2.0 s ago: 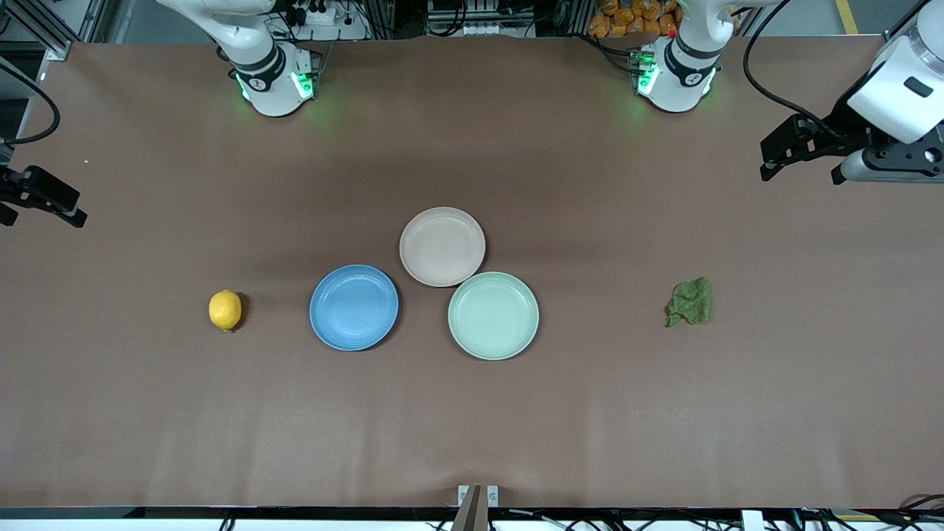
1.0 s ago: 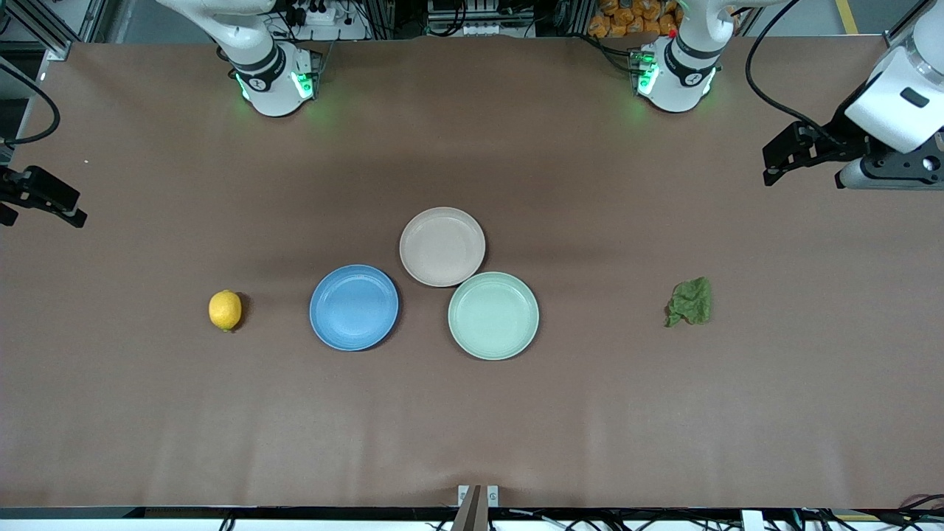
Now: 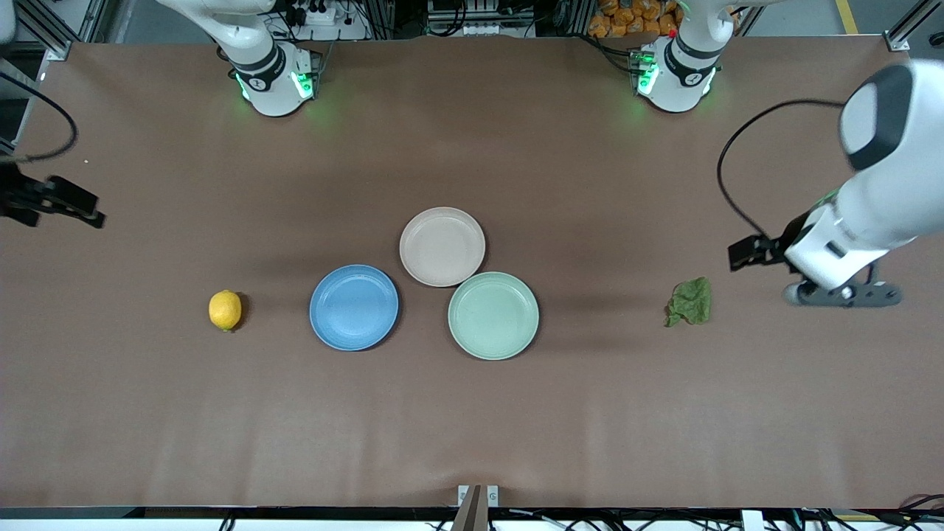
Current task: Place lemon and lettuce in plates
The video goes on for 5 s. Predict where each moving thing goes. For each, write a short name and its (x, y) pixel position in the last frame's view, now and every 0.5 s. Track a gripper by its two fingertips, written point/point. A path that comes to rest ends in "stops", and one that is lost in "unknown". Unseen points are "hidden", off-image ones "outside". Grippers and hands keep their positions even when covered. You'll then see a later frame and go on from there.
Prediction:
green lettuce leaf: (689, 302) (689, 302) (689, 302) (689, 302) (689, 302) (689, 302) (689, 302) (689, 302) (688, 299) (671, 294) (654, 290)
robot's left gripper: (733, 267)/(787, 268) (704, 294)/(751, 302) (687, 306)/(730, 317) (675, 306)/(715, 319) (670, 304)/(709, 317) (667, 300)/(705, 313) (670, 298)/(708, 311) (670, 297)/(707, 309) (679, 302)/(690, 306) (686, 309)/(688, 310) (676, 303)/(678, 303)
robot's right gripper: (41, 222)/(102, 223) (92, 249)/(144, 249) (98, 249)/(149, 250) (129, 272)/(176, 273) (161, 287)/(204, 288) (183, 293)/(224, 293) (200, 299)/(239, 298) (204, 304)/(241, 302) (208, 308)/(245, 307) (211, 308)/(248, 307) (216, 308)/(250, 307)

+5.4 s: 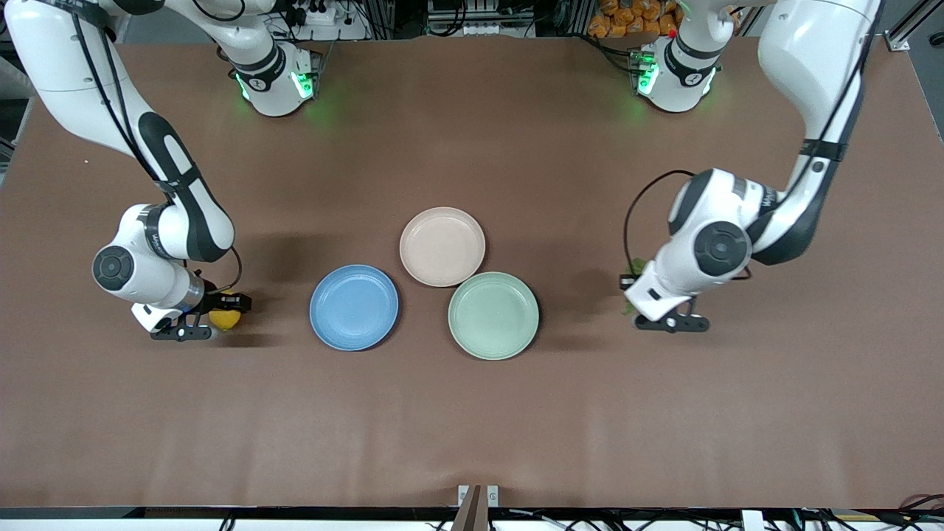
yellow lemon: (224, 313) (223, 313) (226, 313) (256, 317) (296, 316) (326, 310) (341, 306) (349, 304) stops
green lettuce leaf: (642, 286) hidden hidden hidden hidden hidden hidden hidden (447, 251) stops
robot's left gripper: (639, 290)/(640, 290) (580, 264)/(581, 264) (545, 250)/(547, 249) (512, 243)/(514, 243) (491, 245)/(493, 244) (481, 249)/(483, 248) (466, 242)/(468, 242) (453, 239)/(455, 238) (439, 247)/(463, 243) (453, 263)/(491, 254) (493, 277)/(532, 263)
robot's right gripper: (221, 309)/(244, 309) (221, 309)/(244, 308) (220, 309)/(243, 308) (246, 311)/(270, 310) (292, 311)/(316, 309) (322, 305)/(345, 301) (337, 303)/(360, 298) (345, 304)/(368, 299) (337, 307)/(374, 300) (335, 311)/(374, 306) (313, 316)/(353, 313)

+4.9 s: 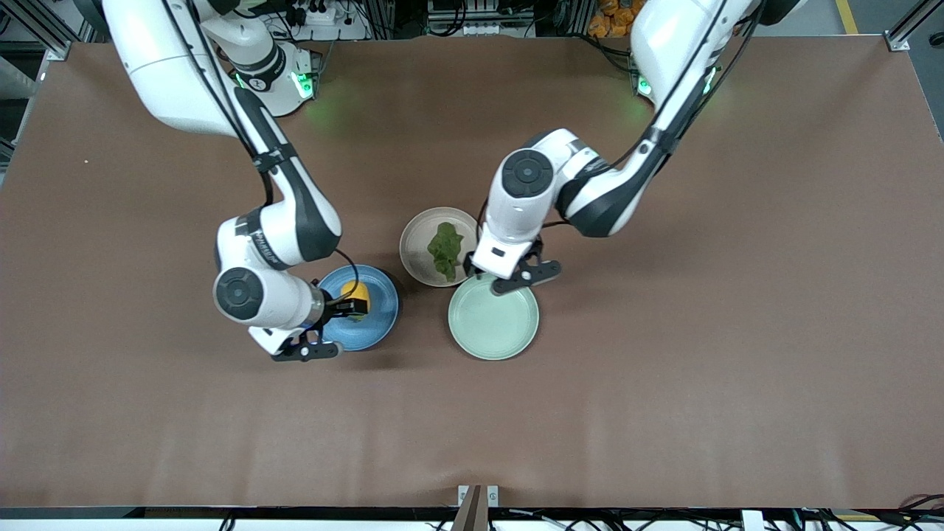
robot's left gripper: (480, 274)/(519, 261) (545, 290)/(584, 274) (608, 308)/(649, 293) (639, 301)/(682, 288) (670, 270)/(716, 261) (703, 246)/(753, 238) (718, 229)/(775, 227) (722, 230)/(781, 232) (728, 229)/(788, 230) stops
robot's right gripper: (320, 314)/(360, 310) (290, 323)/(330, 318) (237, 328)/(278, 324) (176, 330)/(223, 329) (119, 315)/(171, 315) (95, 287)/(150, 288) (86, 275)/(142, 275) (90, 265)/(145, 266) (104, 256)/(158, 257) (120, 244)/(171, 245) (124, 239)/(174, 240)

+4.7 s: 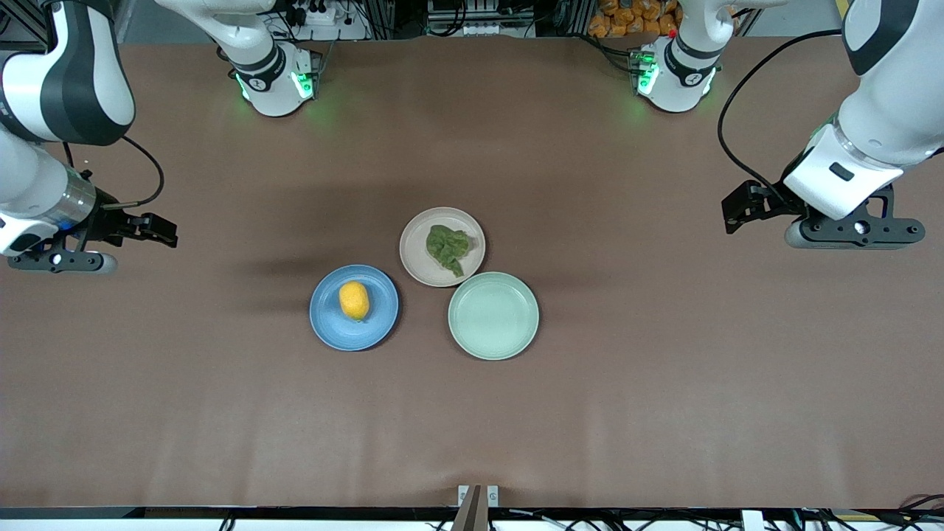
robot's right gripper: (123, 241)/(173, 242) (126, 239)/(176, 240) (125, 237)/(175, 238) (106, 241)/(158, 242) (87, 244)/(142, 246) (45, 223)/(106, 225) (9, 209)/(75, 212) stops

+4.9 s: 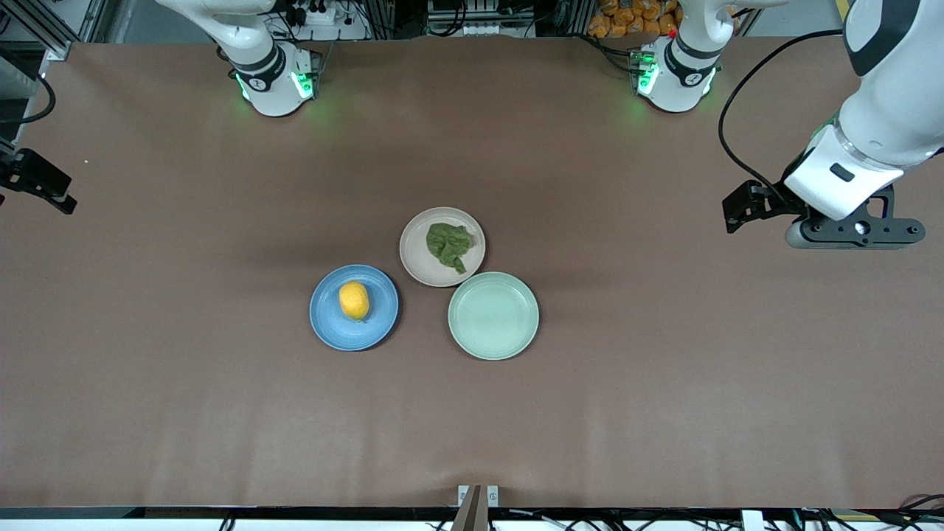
robot's right gripper: (2, 205)/(70, 209) (8, 201)/(74, 206) (13, 199)/(78, 205) (29, 194)/(90, 199) stops

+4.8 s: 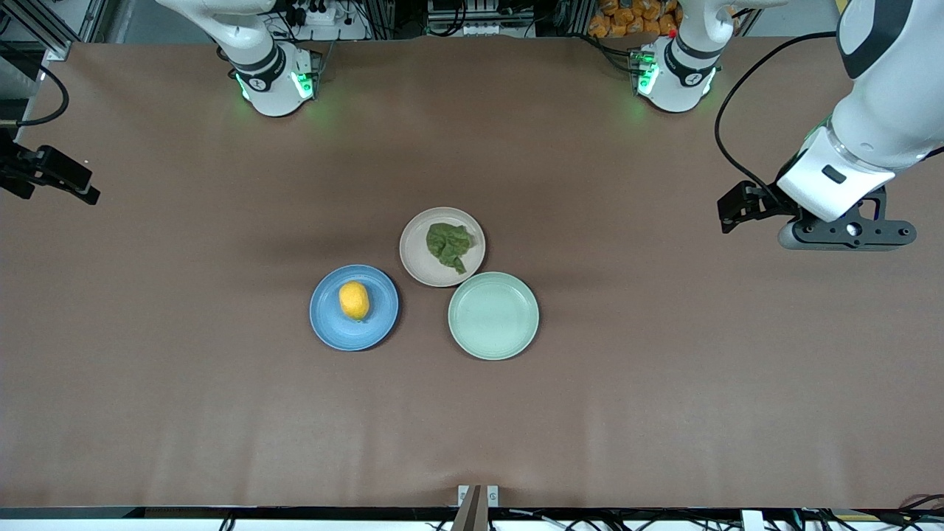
robot's left gripper: (726, 228)/(786, 230) (724, 228)/(785, 230) (728, 229)/(789, 230) (727, 228)/(787, 230) (718, 224)/(778, 227) (734, 229)/(793, 230) (747, 233)/(806, 234) (745, 233)/(804, 234) (752, 234)/(812, 234) stops

